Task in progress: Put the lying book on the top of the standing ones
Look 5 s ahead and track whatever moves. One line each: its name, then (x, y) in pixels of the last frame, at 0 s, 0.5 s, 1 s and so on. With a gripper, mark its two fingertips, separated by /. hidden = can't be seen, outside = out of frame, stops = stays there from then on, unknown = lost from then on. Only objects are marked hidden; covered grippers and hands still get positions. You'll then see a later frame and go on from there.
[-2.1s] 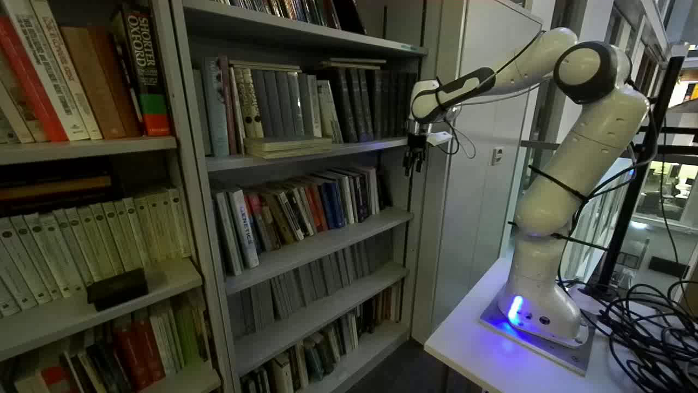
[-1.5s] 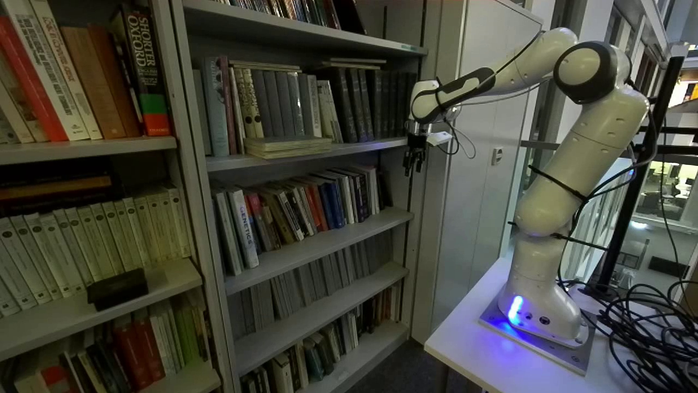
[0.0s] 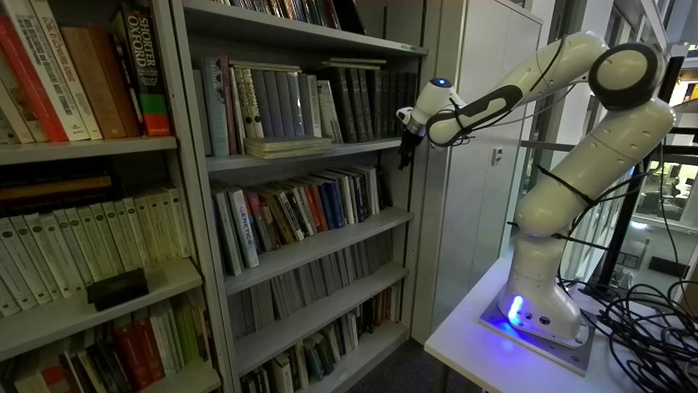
gripper: (399, 153)/(399, 168) (399, 153)/(398, 168) (393, 150)/(394, 166) (382, 144)/(387, 163) (370, 132)/(377, 155) (369, 130)/(375, 154) (362, 135)/(370, 160) (353, 126)/(362, 152) (344, 122)/(354, 148) (326, 120)/(337, 147) (325, 120)/(335, 147)

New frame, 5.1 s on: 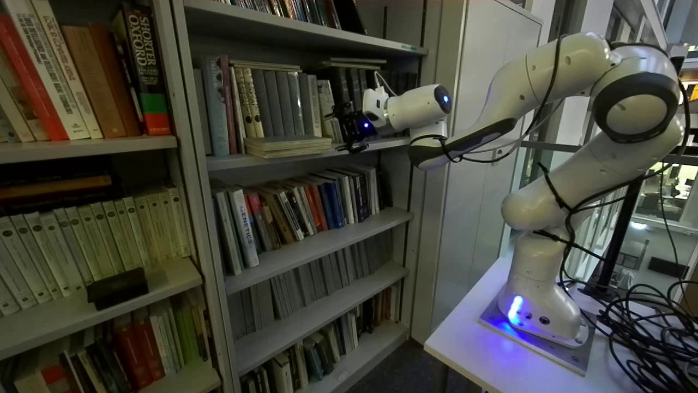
gripper: (325, 120)/(335, 147) (324, 121)/(334, 149) (324, 118)/(334, 145) (318, 113)/(325, 140) (315, 114)/(321, 141) (316, 117)/(321, 143) (315, 115)/(320, 141) (313, 116)/(318, 142) (312, 117)/(318, 144) stops

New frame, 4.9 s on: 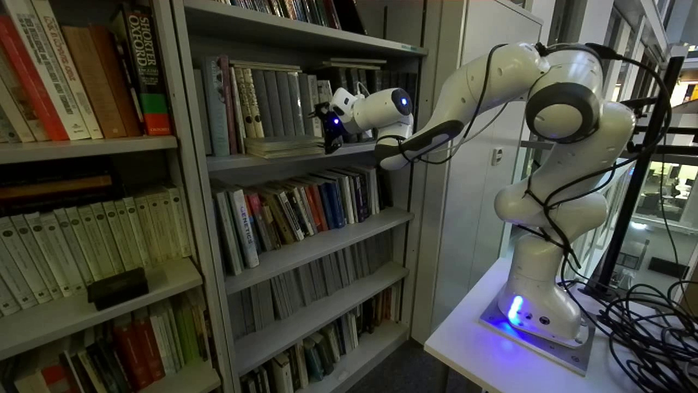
gripper: (308, 118)/(314, 144) (306, 123)/(309, 138) (307, 114)/(312, 140) (307, 111)/(313, 137) (311, 112)/(321, 137) (312, 128)/(326, 151) (317, 133)/(330, 153) (320, 139)/(325, 147) (320, 138)/(324, 146) (317, 131)/(330, 151) (316, 131)/(330, 152)

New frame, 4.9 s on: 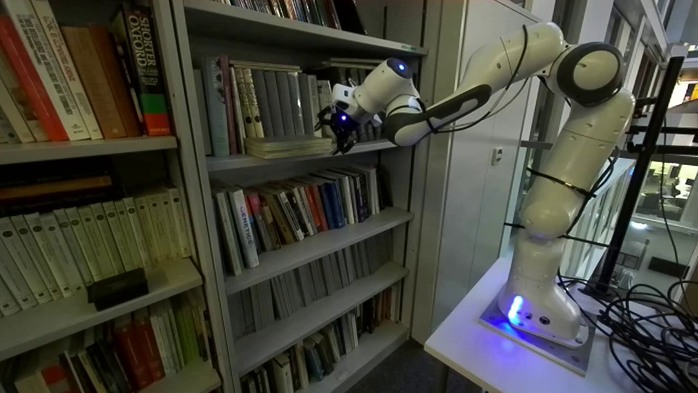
gripper: (316, 130)/(331, 152) (314, 136)/(327, 156) (315, 139)/(320, 146) (316, 139)/(318, 143) (316, 138)/(319, 142) (319, 138)/(321, 142) (324, 136)/(326, 140) (328, 135)/(330, 140) (330, 138)/(331, 142) (327, 140)/(329, 144) (324, 135)/(331, 153)

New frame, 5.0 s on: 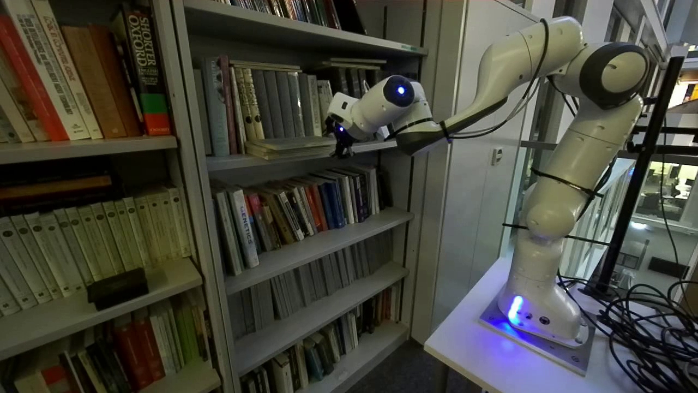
thin grey-green book: (291, 143) (291, 143) (291, 143) (291, 143) (291, 143) (291, 142) (291, 138) (291, 131) (290, 119) (290, 104) (296, 73)
gripper: (324, 135)/(331, 153) (315, 124)/(326, 151) (310, 116)/(319, 144) (315, 122)/(321, 150) (315, 130)/(321, 157) (316, 122)/(321, 149) (313, 114)/(316, 136) (312, 122)/(313, 129) (313, 123)/(313, 127) (319, 94)/(319, 99) (328, 68)/(327, 73)

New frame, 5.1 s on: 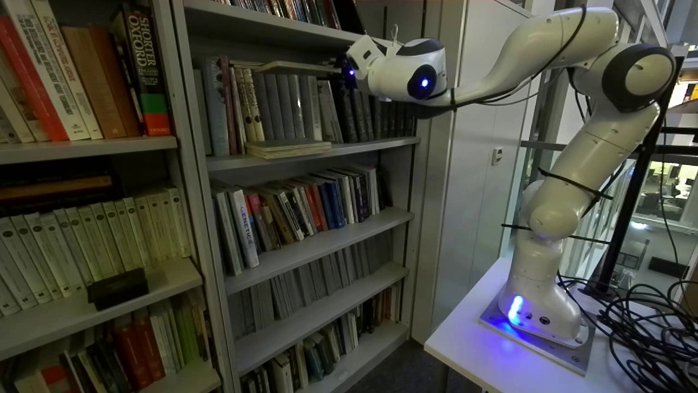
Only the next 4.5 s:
thin grey-green book: (297, 69) (287, 55) (270, 49) (264, 56) stops
gripper: (328, 66)/(328, 71) (319, 52)/(319, 57) (301, 46)/(300, 51) (293, 58)/(292, 63) (286, 54)/(286, 59) (281, 47)/(280, 55) (279, 52)/(278, 77) (290, 74)/(289, 94) (295, 79)/(296, 102) (295, 81)/(296, 88)

